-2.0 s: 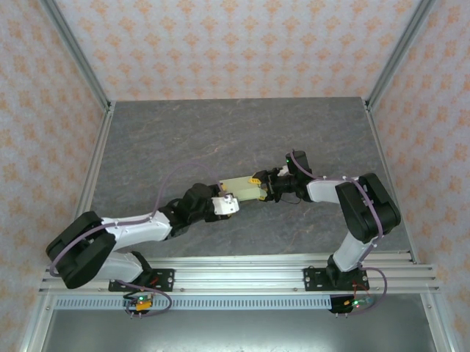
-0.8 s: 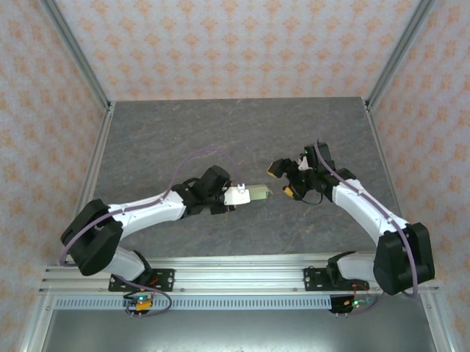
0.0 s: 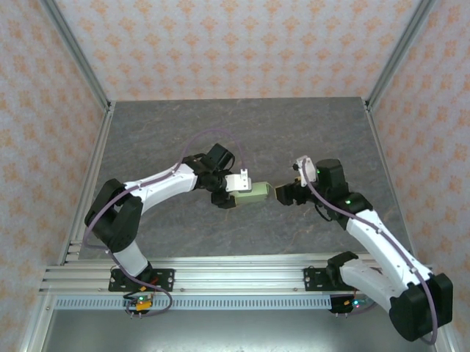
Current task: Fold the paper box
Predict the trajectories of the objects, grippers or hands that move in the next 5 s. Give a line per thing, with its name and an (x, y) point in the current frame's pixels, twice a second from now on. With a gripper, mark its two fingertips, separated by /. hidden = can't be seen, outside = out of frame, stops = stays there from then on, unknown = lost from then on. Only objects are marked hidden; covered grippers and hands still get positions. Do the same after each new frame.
robot's left gripper: (234, 188)/(235, 203) (234, 185)/(235, 202) (236, 180)/(238, 197) (236, 180)/(238, 196) (236, 182)/(237, 197) (236, 181)/(238, 196) (236, 183)/(238, 196) (236, 183)/(238, 196) (236, 184)/(239, 196) (236, 182)/(239, 195) (216, 163)/(235, 182)
robot's right gripper: (278, 189)/(295, 181) (270, 192)/(285, 181) (268, 187)/(278, 180) (265, 180)/(268, 177) (265, 176)/(269, 174) (266, 169)/(266, 169) (269, 175)/(269, 175) (268, 176)/(268, 176) (269, 177)/(269, 177) (270, 179)/(270, 179) (273, 179)/(273, 179)

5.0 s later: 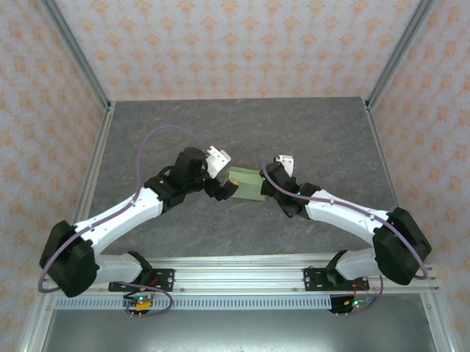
robot's left gripper: (217, 163)/(235, 182) (216, 168)/(227, 174) (220, 169)/(226, 173) (224, 172)/(224, 172) (224, 172)/(224, 172) (224, 172)/(224, 172) (223, 172)/(223, 172) (222, 178)/(222, 178) (226, 178)/(226, 178) stops
robot's right gripper: (273, 179)/(273, 179) (271, 179)/(271, 179) (271, 179)/(271, 179) (269, 179)/(269, 179) (267, 178)/(267, 178) (267, 179)/(267, 179) (266, 179)/(266, 179) (265, 179)/(266, 179) (262, 186)/(278, 183) (268, 192)/(283, 174) (263, 194)/(268, 175)

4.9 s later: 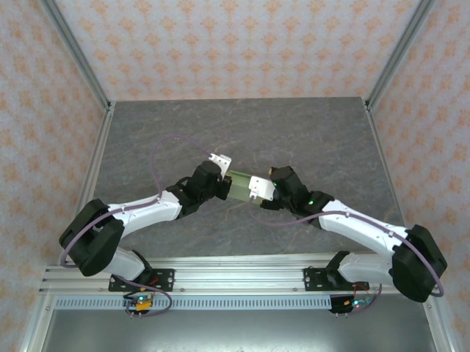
light green paper box: (247, 188) (246, 184) (247, 182) (249, 181) (249, 181) (250, 180) (250, 180) (250, 180) (249, 180) (250, 179) (249, 183)
robot's left gripper: (227, 177)/(228, 177) (219, 176)/(230, 180) (214, 162)/(237, 170) (218, 168)/(236, 170) (219, 167)/(237, 168) (218, 167)/(237, 168) (219, 167)/(238, 168) (217, 159)/(240, 164) (214, 164)/(237, 167) (215, 164)/(237, 167) (209, 167)/(232, 170)
robot's right gripper: (264, 195)/(271, 174) (265, 191)/(267, 180) (263, 189)/(266, 179) (263, 189)/(267, 178) (268, 176)/(277, 164) (265, 178)/(268, 173) (262, 173)/(266, 166) (263, 175)/(267, 168) (263, 175)/(267, 168) (253, 183)/(263, 165) (252, 189)/(256, 178)

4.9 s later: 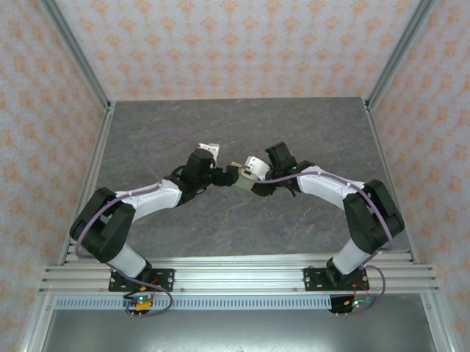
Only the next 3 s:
light green paper box: (250, 179) (245, 198) stops
robot's left gripper: (212, 166)/(235, 169) (172, 157)/(199, 156) (141, 172)/(171, 173) (141, 178)/(168, 178) (147, 168)/(173, 169) (145, 164)/(170, 163) (145, 164)/(170, 163)
robot's right gripper: (253, 187)/(258, 177) (256, 208)/(258, 182) (261, 198)/(278, 170) (308, 172)/(338, 173) (313, 173)/(339, 176) (317, 165)/(342, 170) (319, 159)/(344, 165)

